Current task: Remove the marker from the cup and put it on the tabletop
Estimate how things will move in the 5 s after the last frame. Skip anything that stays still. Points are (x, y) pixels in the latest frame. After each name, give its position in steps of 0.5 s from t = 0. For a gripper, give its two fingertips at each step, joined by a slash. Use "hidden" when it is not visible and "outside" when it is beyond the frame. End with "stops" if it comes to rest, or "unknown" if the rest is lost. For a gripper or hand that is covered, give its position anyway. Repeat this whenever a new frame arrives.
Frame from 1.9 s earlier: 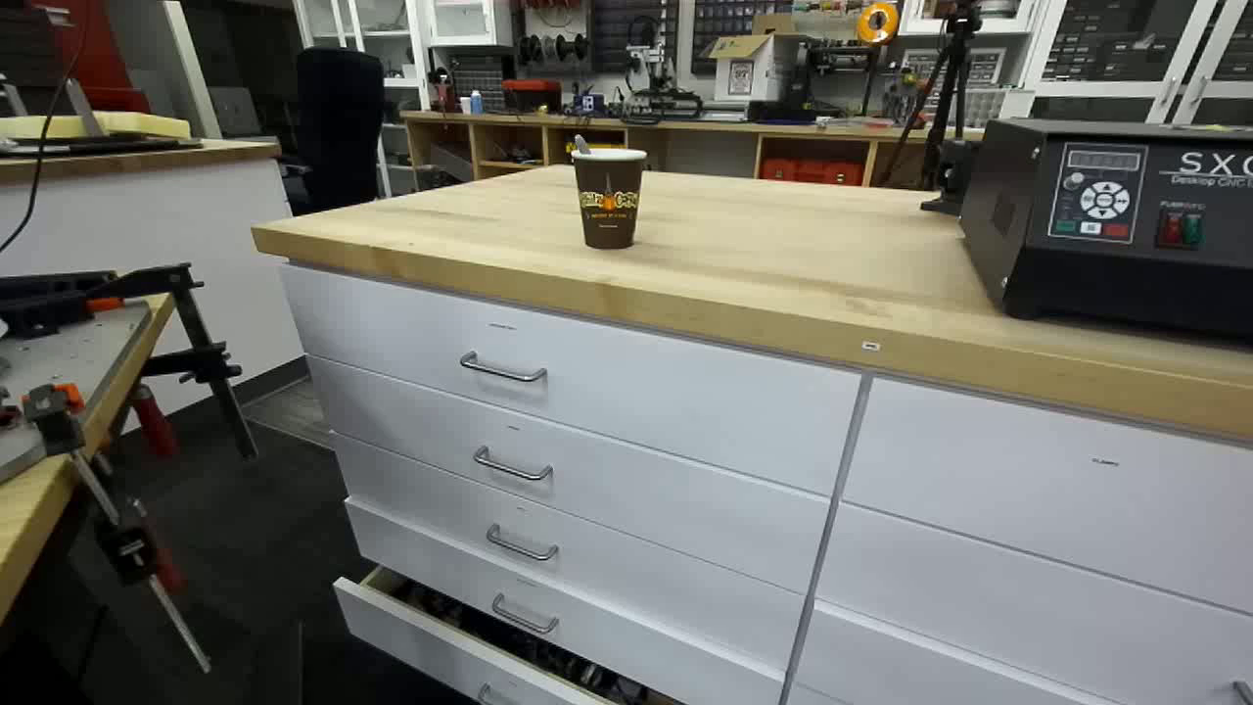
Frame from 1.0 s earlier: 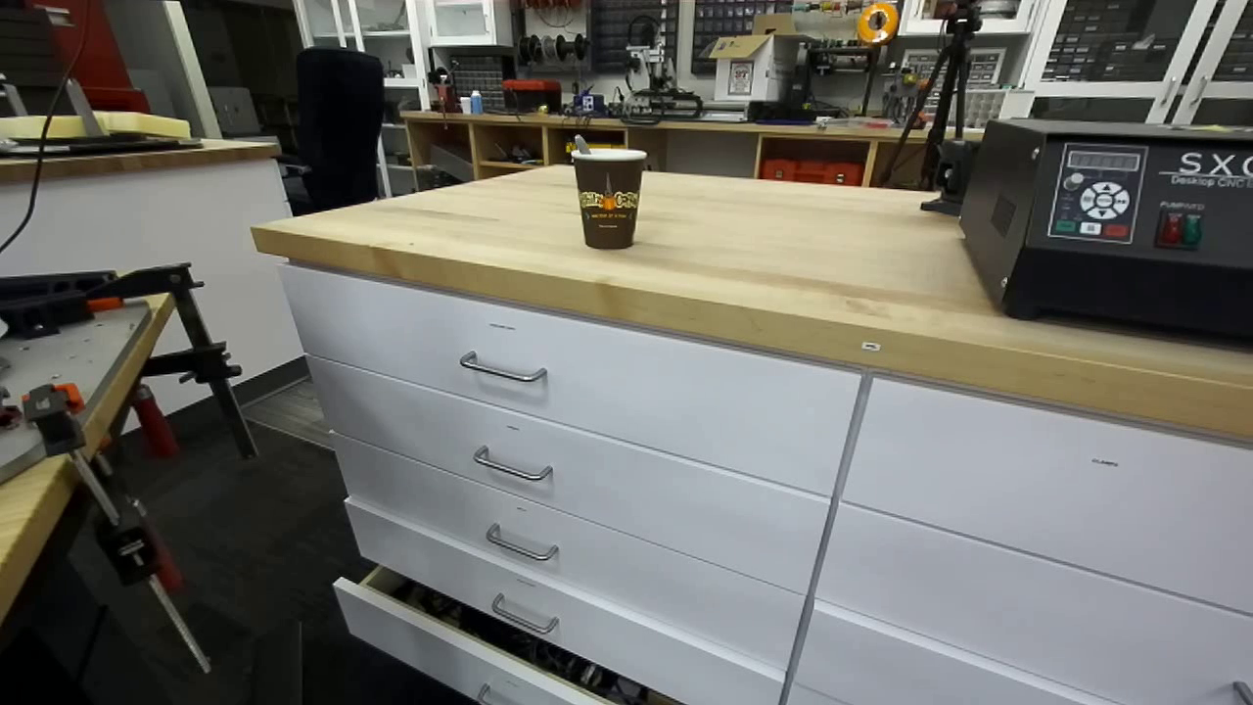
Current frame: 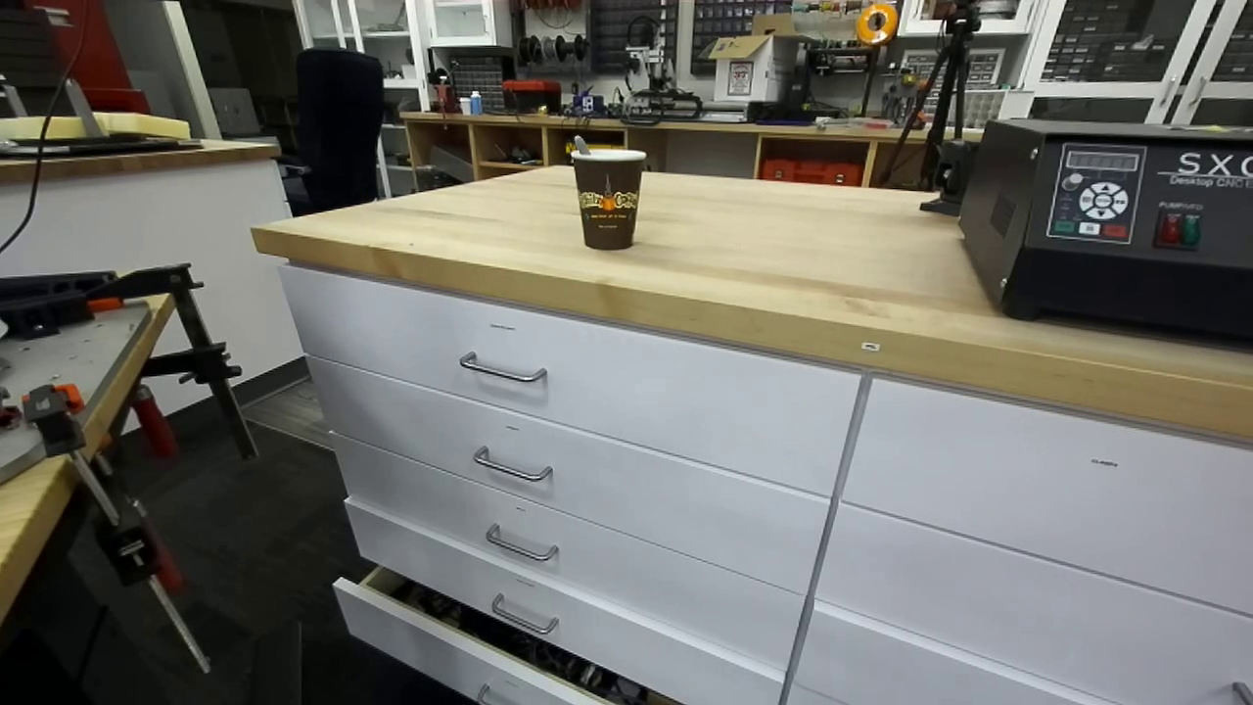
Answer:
black robot gripper: outside outside outside outside outside (560, 69)/(611, 72) (546, 86)/(593, 92) (534, 115)/(577, 122) (538, 129)/(574, 135) (536, 142)/(575, 149) (532, 167)/(567, 175)

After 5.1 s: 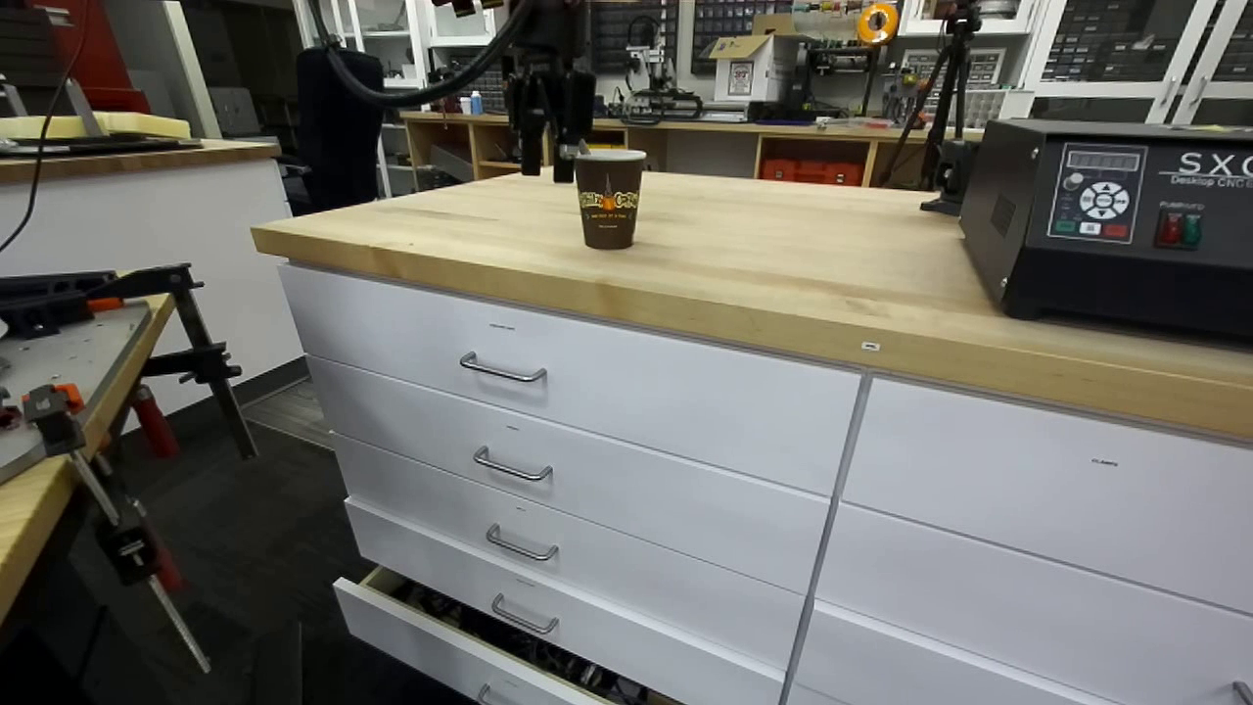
black robot gripper: (531, 174)/(564, 182) (538, 157)/(582, 163) (567, 161)/(594, 166) (585, 161)/(604, 165) (586, 144)/(623, 150) (591, 141)/(624, 143) (584, 136)/(621, 138) (572, 118)/(621, 120) (570, 128)/(603, 130) (568, 138)/(584, 140) (568, 133)/(578, 135)

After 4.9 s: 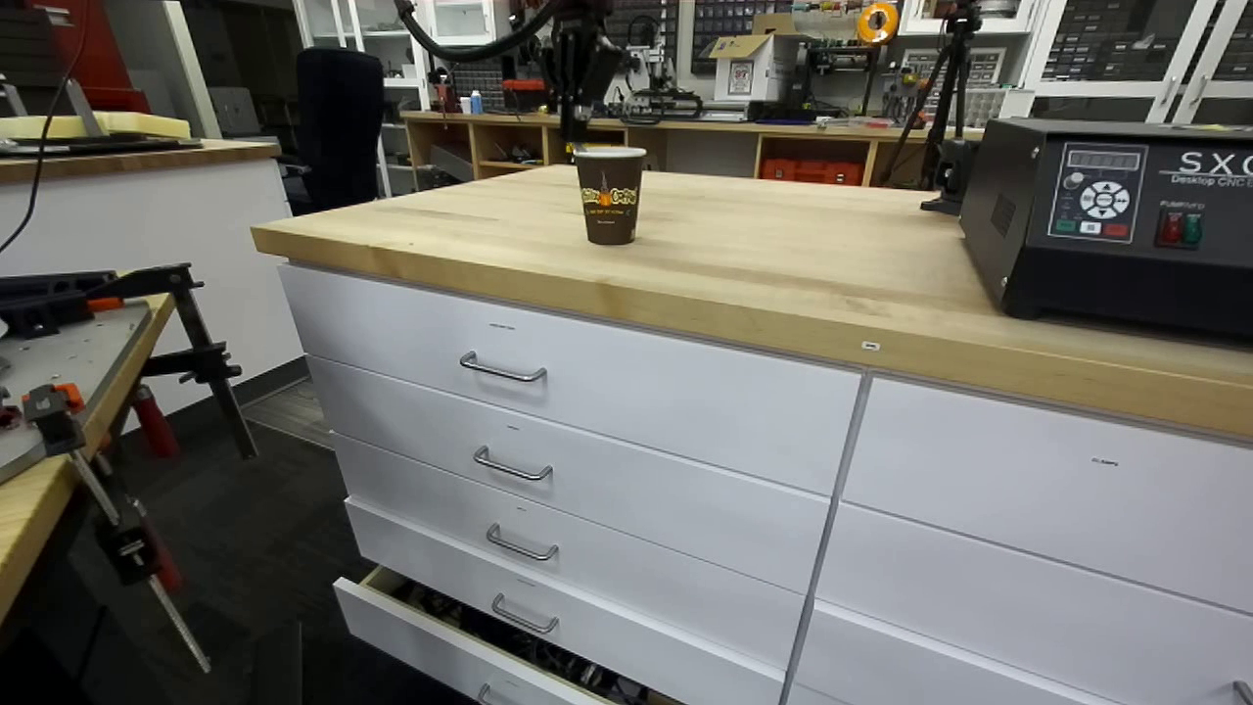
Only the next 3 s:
gray marker with black cap: (597, 176) (597, 150) (596, 122) (592, 87) (527, 92) (458, 115) (415, 215)
black robot gripper: (568, 141)/(578, 143) (568, 113)/(579, 115) (566, 83)/(578, 85) (560, 49)/(570, 51) (499, 57)/(509, 59) (446, 71)/(458, 73) (429, 80)/(446, 82)

